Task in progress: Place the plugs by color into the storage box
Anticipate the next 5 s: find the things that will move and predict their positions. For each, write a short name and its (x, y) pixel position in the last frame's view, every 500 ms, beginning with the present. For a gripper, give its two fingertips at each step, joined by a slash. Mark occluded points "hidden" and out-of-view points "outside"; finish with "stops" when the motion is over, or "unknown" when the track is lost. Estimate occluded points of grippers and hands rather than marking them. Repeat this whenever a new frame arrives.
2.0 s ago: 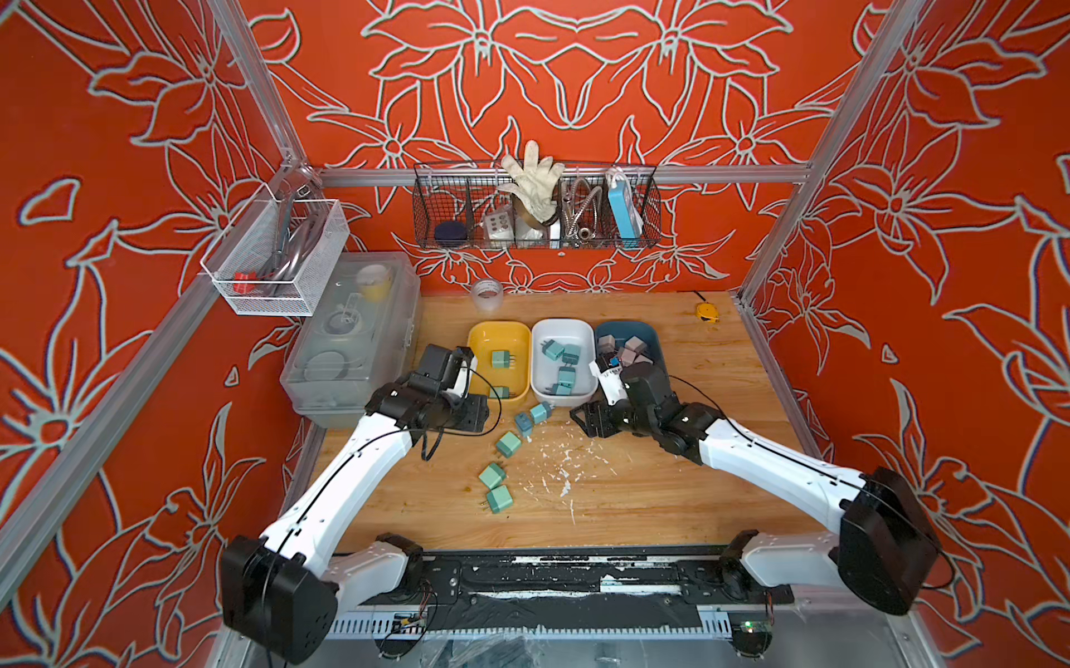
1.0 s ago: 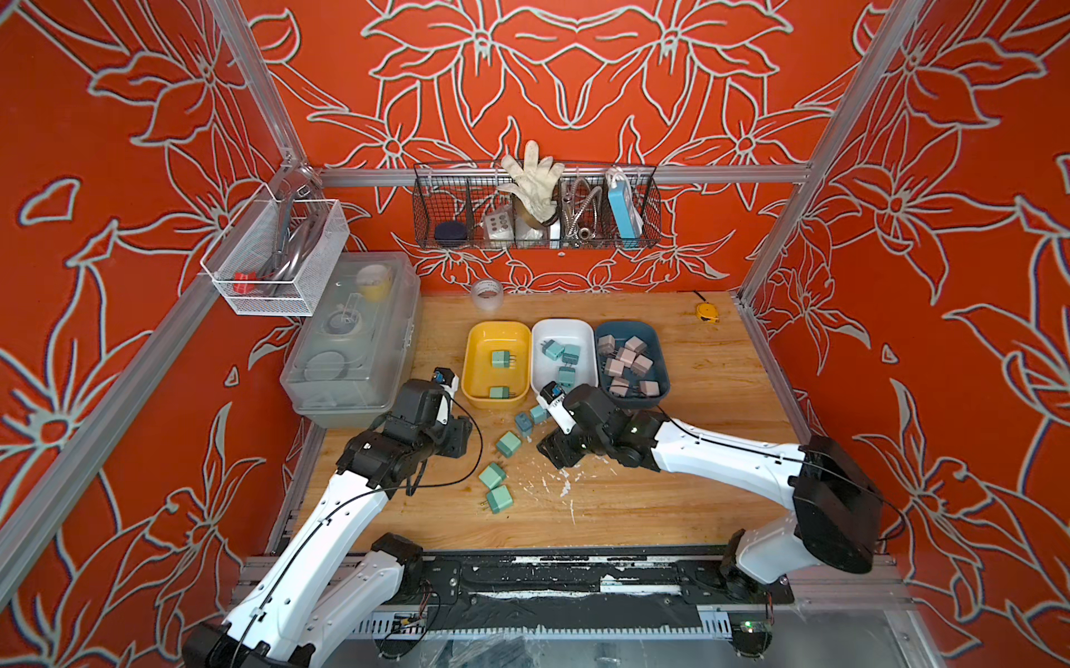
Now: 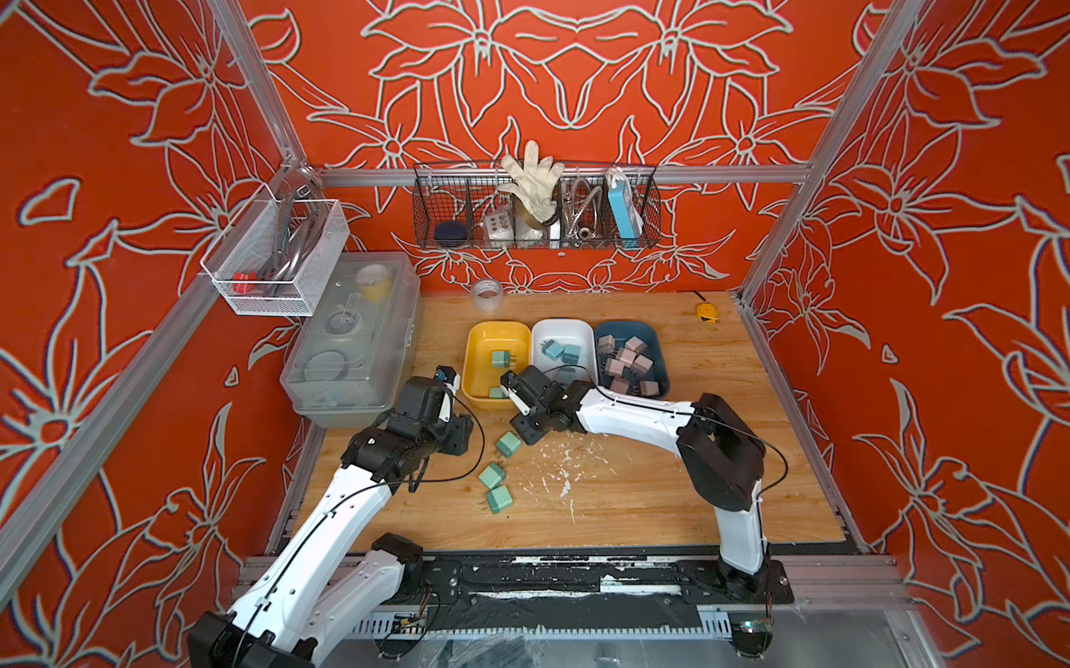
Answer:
robot's right gripper: (517, 429)/(533, 415) (517, 428)/(528, 418) (522, 428)/(530, 420) (526, 408)/(536, 400) (549, 381)/(558, 374) (562, 367)/(572, 362) (549, 375)/(557, 370) (550, 379)/(558, 374) (539, 372)/(551, 363) (545, 371)/(561, 360) (551, 369)/(567, 359)

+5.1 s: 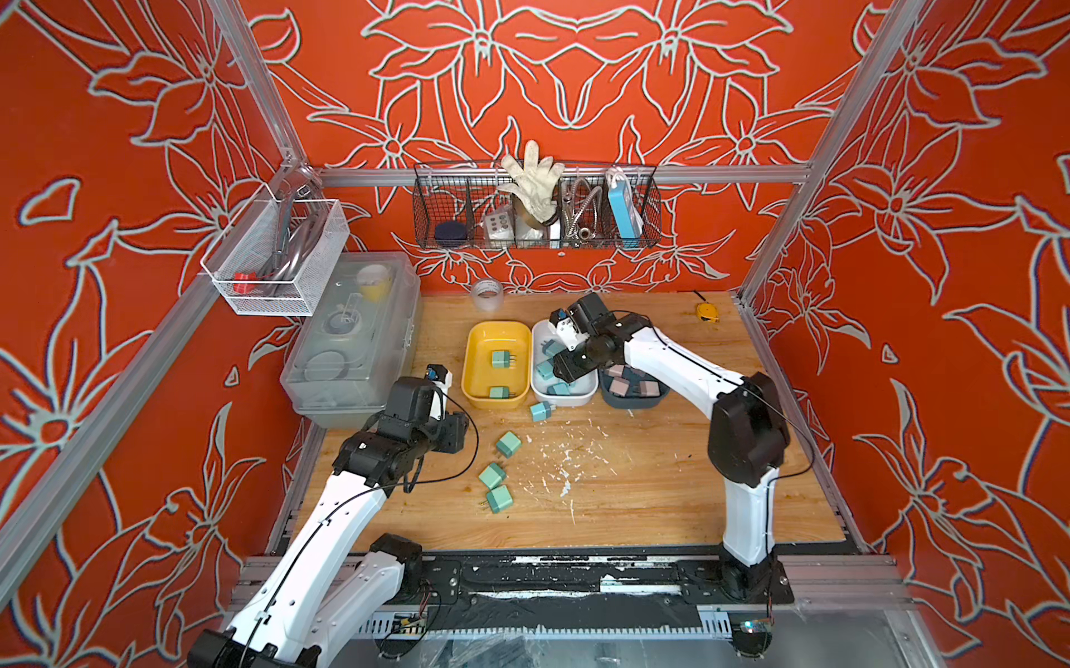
robot's left gripper: (443, 420)/(468, 422) (445, 420)/(469, 423) (445, 420)/(469, 423) (445, 420)/(469, 423) (447, 420)/(471, 423) (447, 419)/(471, 422) (447, 419)/(471, 422) (446, 419)/(470, 422) (469, 402)/(491, 402) (488, 393)/(509, 395) (485, 392)/(506, 394)
robot's right gripper: (554, 373)/(571, 364) (541, 410)/(559, 401) (537, 414)/(556, 406) (534, 416)/(553, 407) (526, 415)/(545, 405) (527, 415)/(544, 406) (523, 415)/(539, 405) (523, 404)/(539, 394) (573, 355)/(590, 347) (585, 361)/(601, 350) (580, 362)/(598, 350)

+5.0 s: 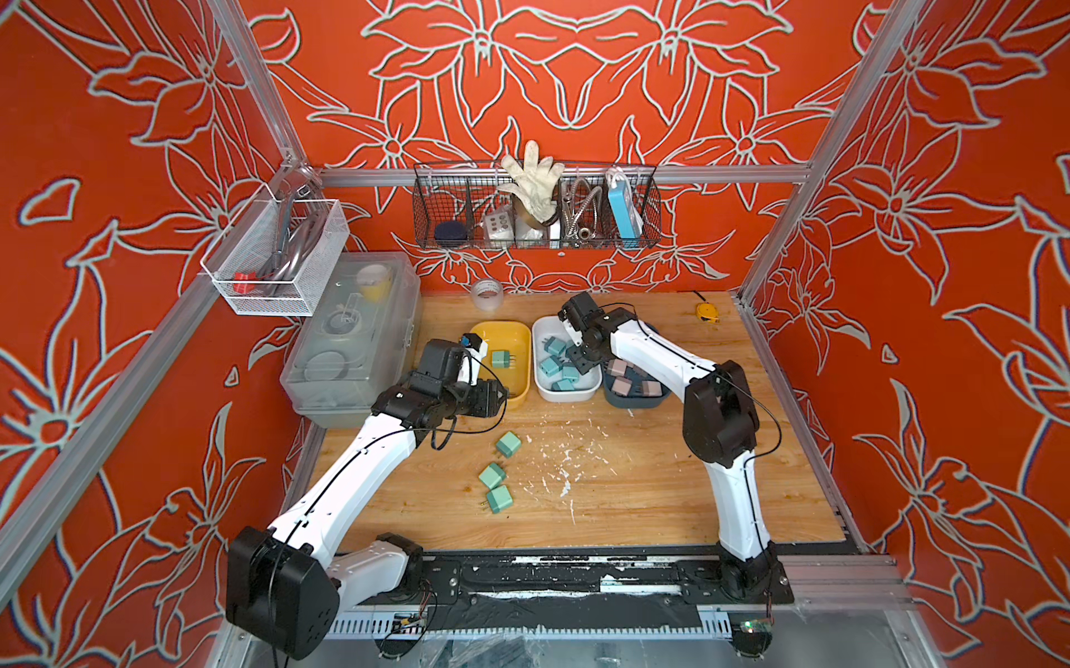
robot's left gripper: (485, 392)/(506, 394) (483, 392)/(505, 394) (483, 393)/(504, 395) (492, 414)/(512, 417) (496, 431)/(518, 438) (497, 440)/(520, 447) (498, 445)/(521, 452) (503, 448)/(519, 453) (506, 437)/(522, 442) (491, 386)/(508, 389) (489, 385)/(507, 387)
robot's right gripper: (580, 362)/(598, 350) (574, 366)/(594, 354) (568, 367)/(587, 356) (572, 365)/(592, 355) (584, 375)/(606, 367) (591, 395)/(612, 387) (588, 403)/(608, 396) (587, 405)/(607, 398) (587, 405)/(607, 398) (581, 384)/(601, 377) (580, 388)/(600, 382)

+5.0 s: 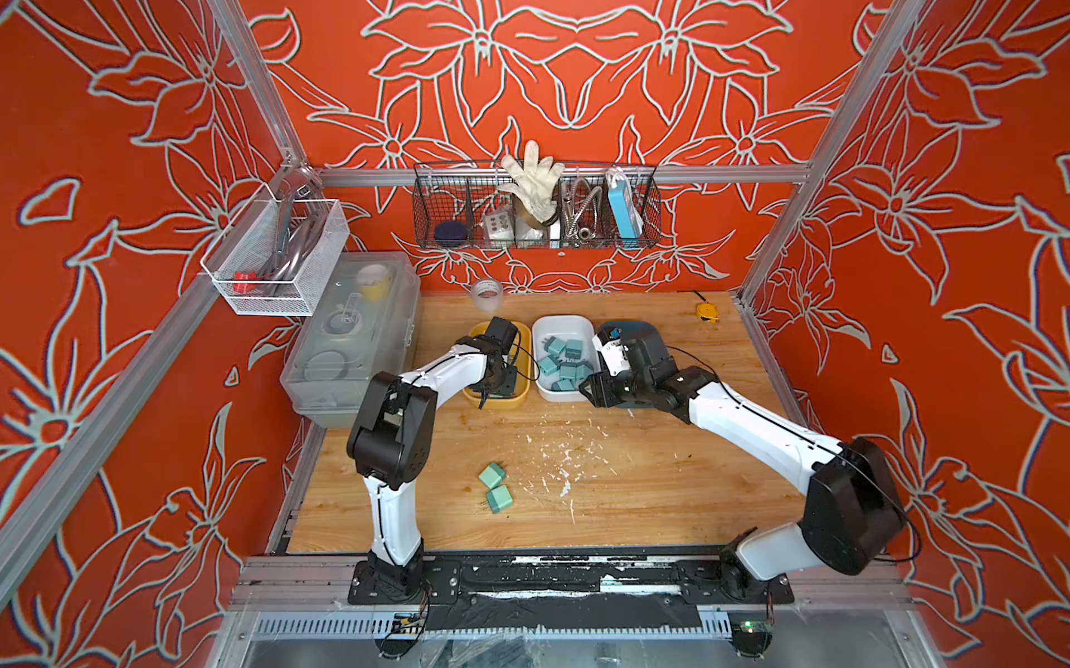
robot's left gripper: (489, 385)/(507, 387) (488, 381)/(512, 385) (488, 378)/(513, 381) (493, 375)/(519, 379) (482, 421)/(508, 424) (475, 446)/(502, 446) (471, 456)/(497, 455) (474, 477)/(500, 477) (481, 477)/(500, 476) (476, 465)/(492, 465) (473, 439)/(490, 439)
robot's right gripper: (580, 388)/(600, 382) (578, 391)/(598, 385) (577, 393)/(597, 387) (575, 394)/(595, 388) (580, 392)/(600, 386) (588, 407)/(609, 401) (593, 412)/(614, 405) (590, 415)/(610, 409) (589, 417)/(609, 410) (583, 413)/(603, 408) (574, 405)/(594, 401)

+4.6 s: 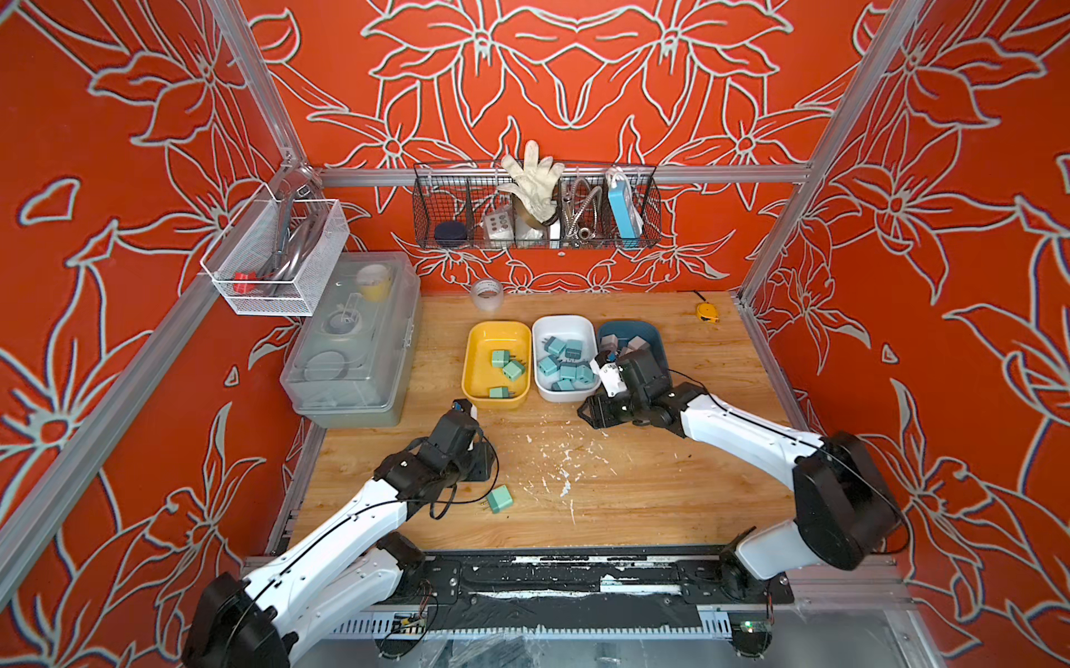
robot's left gripper: (476, 456)/(492, 455) (473, 439)/(490, 439) (472, 430)/(489, 429) (478, 394)/(495, 394) (482, 389)/(498, 388) (480, 378)/(505, 376) (477, 383)/(501, 381) (488, 390)/(511, 390) (495, 416)/(519, 421) (479, 473)/(503, 477) (473, 492)/(498, 495)
robot's right gripper: (578, 413)/(598, 408) (575, 406)/(595, 400) (584, 401)/(605, 394) (595, 400)/(617, 393) (602, 403)/(625, 394) (601, 402)/(625, 393) (600, 402)/(624, 393) (599, 402)/(623, 394) (598, 406)/(622, 398) (614, 419)/(638, 412) (627, 440)/(650, 434)

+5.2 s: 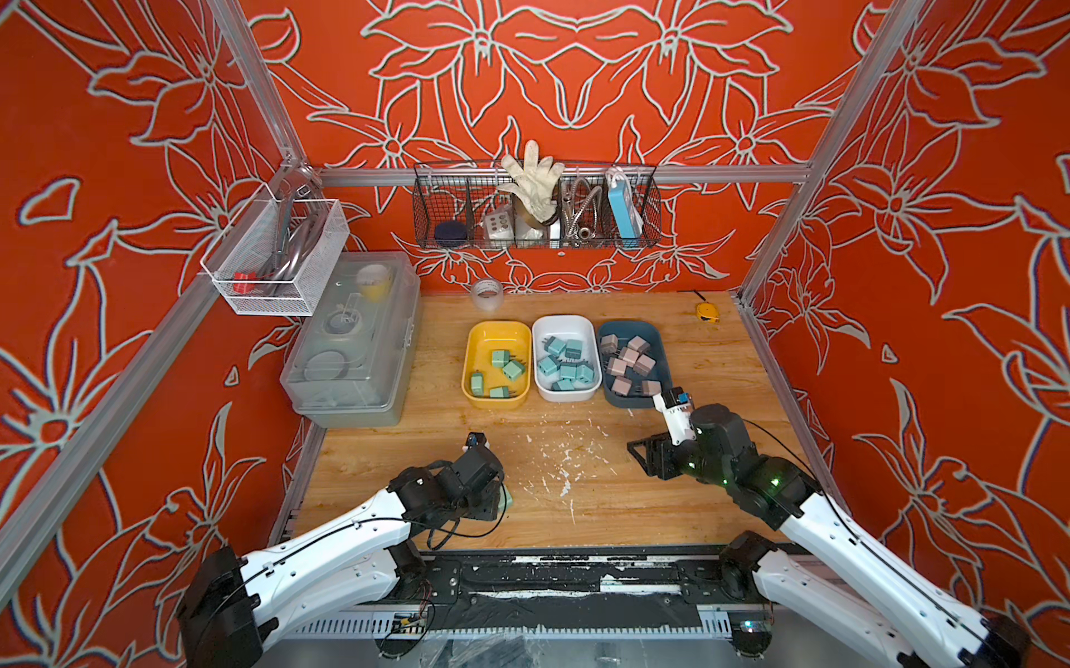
green plug: (498, 498) hidden hidden hidden hidden hidden hidden (493, 376) stops
robot's left gripper: (472, 494)/(498, 498) (482, 497)/(508, 501) (488, 496)/(508, 501) (487, 482)/(505, 486) (484, 413)/(501, 413) (490, 368)/(505, 367) (477, 364)/(502, 362) (466, 371)/(491, 369) (441, 367)/(470, 369) (429, 385)/(457, 388) (426, 399)/(457, 400)
robot's right gripper: (628, 446)/(651, 440) (624, 456)/(650, 449) (623, 461)/(650, 453) (620, 459)/(647, 452) (589, 431)/(617, 422) (577, 419)/(605, 408) (576, 425)/(605, 414) (589, 412)/(620, 401) (641, 391)/(685, 382) (675, 387)/(718, 382) (690, 393)/(734, 393)

